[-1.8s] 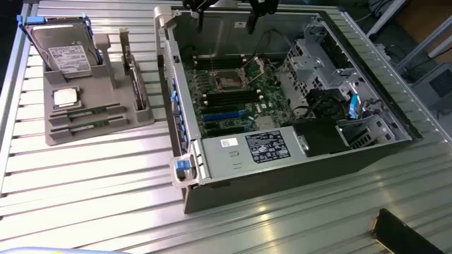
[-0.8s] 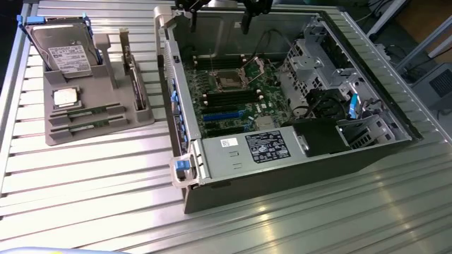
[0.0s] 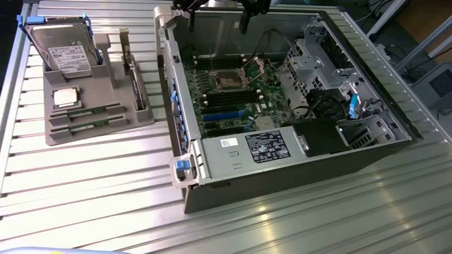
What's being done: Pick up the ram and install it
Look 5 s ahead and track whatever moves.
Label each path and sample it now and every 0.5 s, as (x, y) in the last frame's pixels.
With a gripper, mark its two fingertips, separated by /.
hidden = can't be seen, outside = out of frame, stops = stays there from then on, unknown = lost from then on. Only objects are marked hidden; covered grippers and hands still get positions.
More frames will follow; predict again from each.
black robot gripper: (191, 32)/(242, 33) (191, 32)/(241, 33) (190, 32)/(240, 33) (189, 32)/(240, 33) (188, 32)/(239, 33) (187, 32)/(239, 33) (186, 32)/(238, 33) (185, 32)/(237, 33) (184, 32)/(236, 33) stops

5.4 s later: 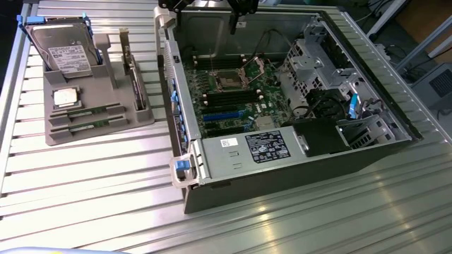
black robot gripper: (179, 32)/(232, 33) (176, 32)/(229, 33) (173, 32)/(227, 33) (170, 32)/(225, 33) (165, 32)/(221, 33) (162, 32)/(218, 34) (159, 32)/(215, 34) (156, 32)/(213, 34) (153, 32)/(210, 34) (151, 32)/(208, 34) (146, 32)/(204, 34)

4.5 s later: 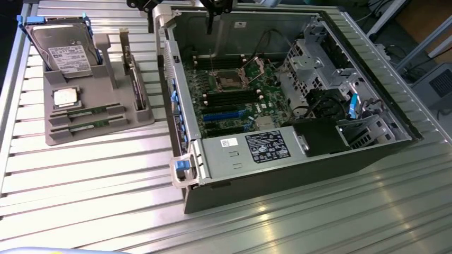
black robot gripper: (151, 32)/(208, 34) (146, 32)/(204, 34) (142, 32)/(201, 34) (141, 33)/(199, 34) (146, 35)/(191, 36) (158, 39)/(177, 40) (163, 40)/(167, 40) (161, 40)/(166, 40) (159, 41)/(164, 41) (156, 42)/(161, 42) (152, 43)/(157, 43)

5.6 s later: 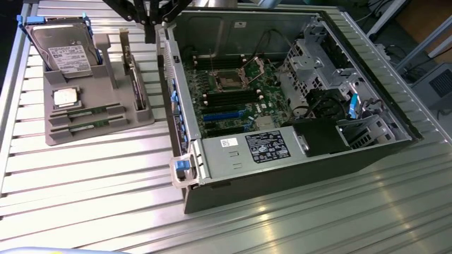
black robot gripper: (148, 43)/(153, 43) (145, 43)/(150, 43) (143, 44)/(147, 44) (140, 44)/(145, 44) (138, 44)/(143, 44) (135, 45)/(140, 45) (132, 46)/(137, 46) (129, 47)/(134, 47) (126, 48)/(131, 48) (124, 49)/(129, 49) (123, 51)/(128, 50)

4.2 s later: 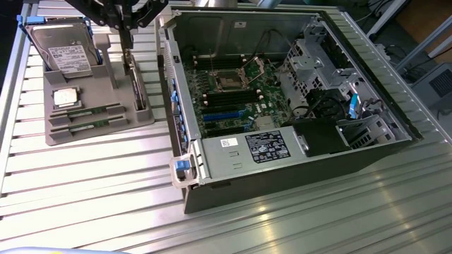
black robot gripper: (125, 49)/(130, 48) (124, 50)/(129, 49) (122, 51)/(127, 51) (121, 53)/(126, 52) (119, 54)/(125, 53) stops

